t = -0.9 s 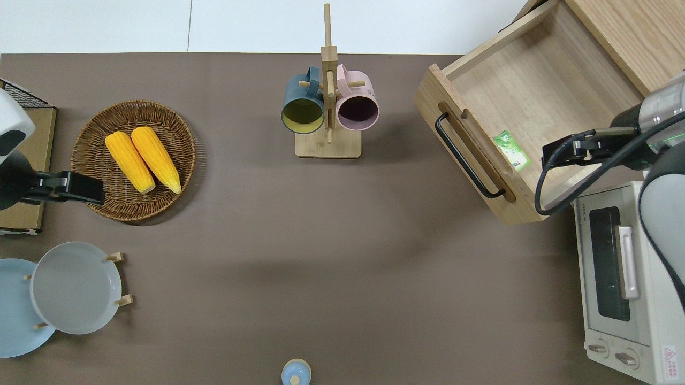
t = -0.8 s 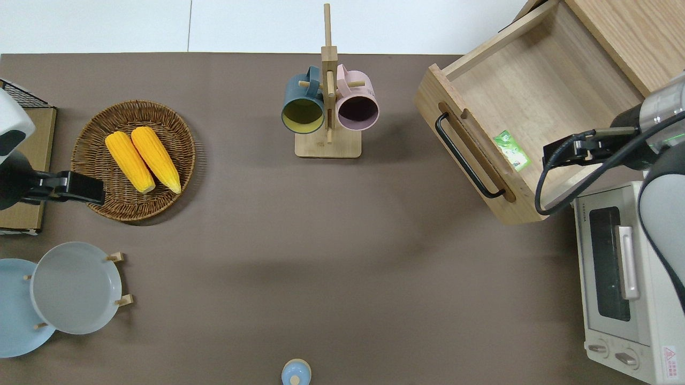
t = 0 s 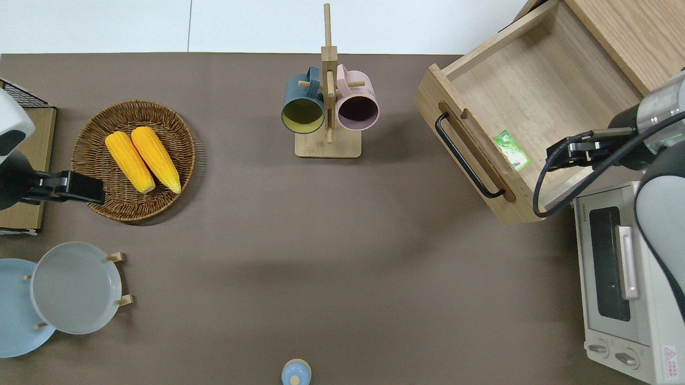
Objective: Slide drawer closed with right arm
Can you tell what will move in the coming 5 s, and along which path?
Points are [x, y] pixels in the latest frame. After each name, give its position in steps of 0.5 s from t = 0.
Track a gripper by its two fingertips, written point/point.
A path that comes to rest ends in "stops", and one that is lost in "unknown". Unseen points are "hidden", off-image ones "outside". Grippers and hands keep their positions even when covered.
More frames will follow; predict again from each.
wooden drawer with black handle: [531, 115] [531, 115] [531, 115] [531, 115] [531, 115] [531, 115] [531, 115] [531, 115] [535, 112] [551, 101] [572, 86]
right gripper: [547, 151]/[548, 166] [558, 152]/[561, 167] [569, 156]/[571, 172] [567, 163]/[569, 179] [503, 178]/[503, 193] [462, 174]/[460, 188] [457, 167]/[459, 177] [462, 158]/[467, 166] [472, 149]/[478, 157] [494, 135]/[499, 142] [523, 116]/[529, 123]

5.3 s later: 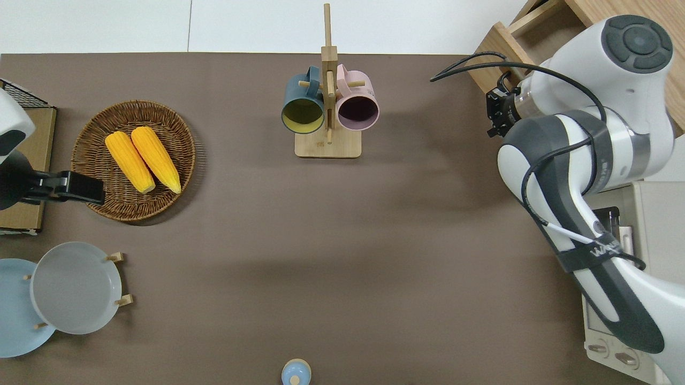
wooden drawer with black handle: [582, 79] [594, 71] [605, 63] [611, 60] stops
right gripper: [538, 106]/[544, 113] [556, 94]/[562, 101] [574, 82]/[579, 89] [582, 76]/[588, 84] [584, 76]/[589, 83] [579, 79]/[584, 87] [544, 102]/[547, 113] [518, 126]/[521, 140] [533, 151]/[535, 165] [541, 159]/[543, 175] [528, 159]/[530, 174]

